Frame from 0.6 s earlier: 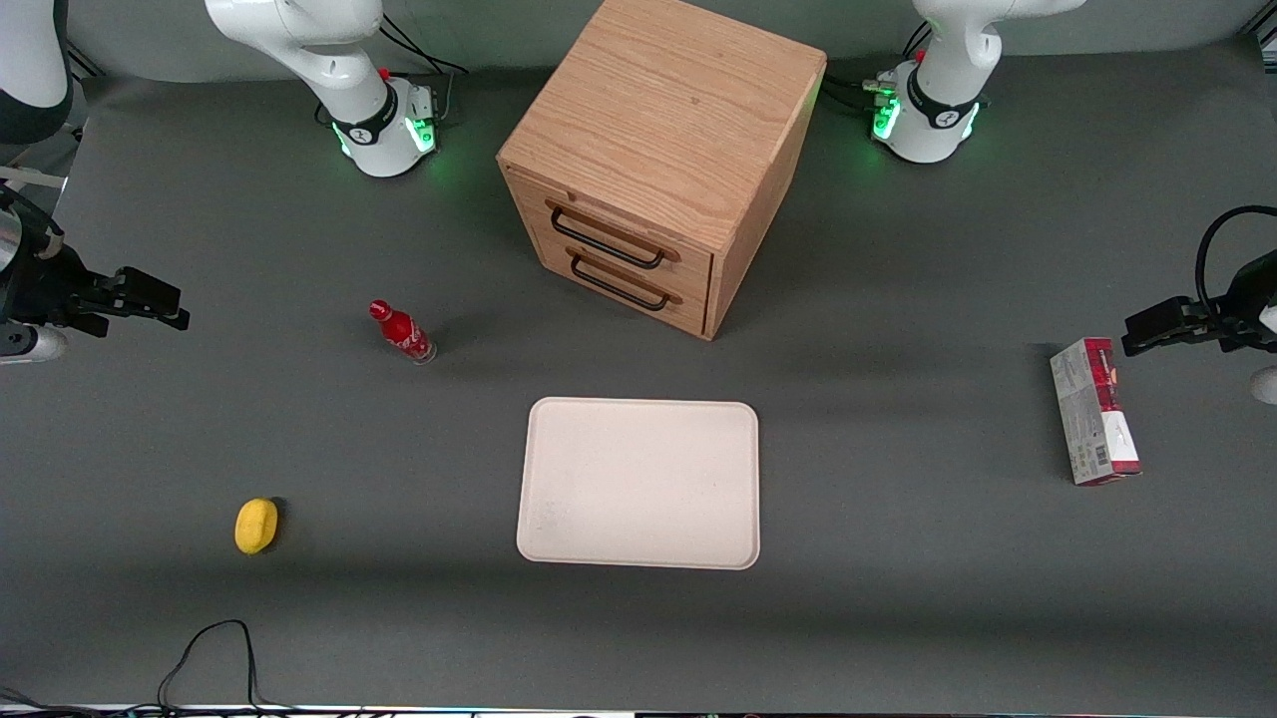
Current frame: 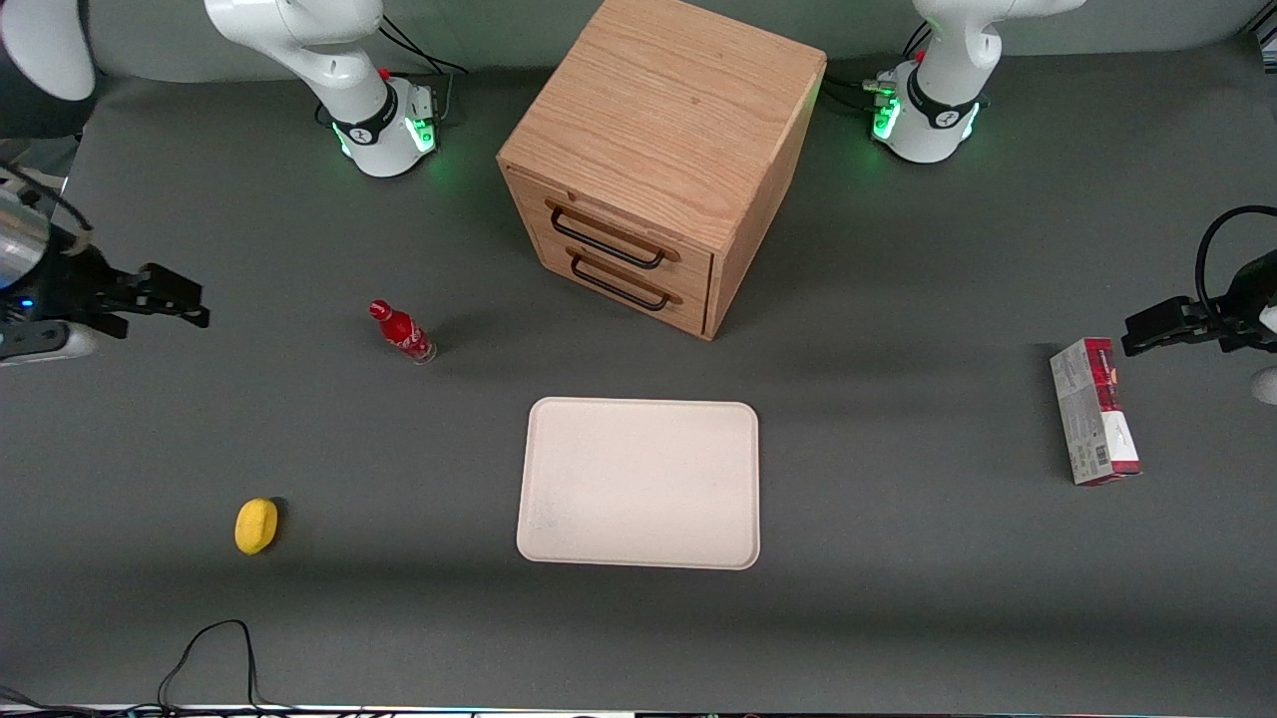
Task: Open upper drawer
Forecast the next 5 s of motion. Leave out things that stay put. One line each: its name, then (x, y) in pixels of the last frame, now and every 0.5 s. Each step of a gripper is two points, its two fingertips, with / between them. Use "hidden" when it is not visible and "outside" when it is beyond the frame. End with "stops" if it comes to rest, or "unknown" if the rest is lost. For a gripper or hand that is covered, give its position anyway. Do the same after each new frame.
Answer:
gripper: (130, 331)/(205, 321) (285, 315)/(358, 284) (445, 273)/(505, 228) (510, 262)/(560, 214) (549, 248)/(587, 190) (553, 254)/(589, 195) (566, 275)/(600, 220) (569, 282)/(602, 229) (569, 288)/(602, 235) (570, 300)/(603, 249) (565, 310)/(599, 260)

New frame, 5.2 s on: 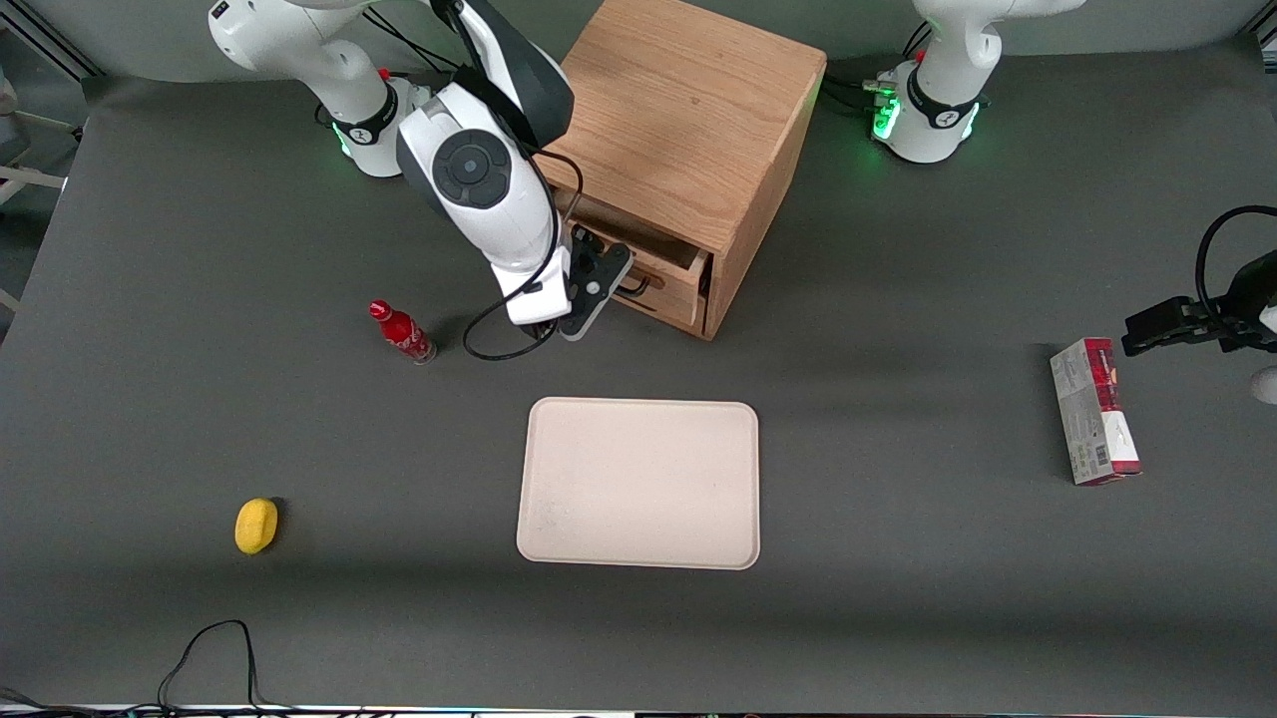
wooden upper drawer with black handle: (632, 182) (618, 210) (602, 237) (593, 256) (585, 271) (573, 289) (565, 305) stops
gripper: (556, 327)/(591, 276) (548, 357)/(585, 306) (523, 386)/(563, 336) (511, 406)/(551, 355) (499, 420)/(541, 370) (482, 438)/(525, 389) (464, 453)/(510, 405) (456, 456)/(505, 403) (372, 426)/(433, 372) (241, 382)/(320, 345) (131, 350)/(208, 333)

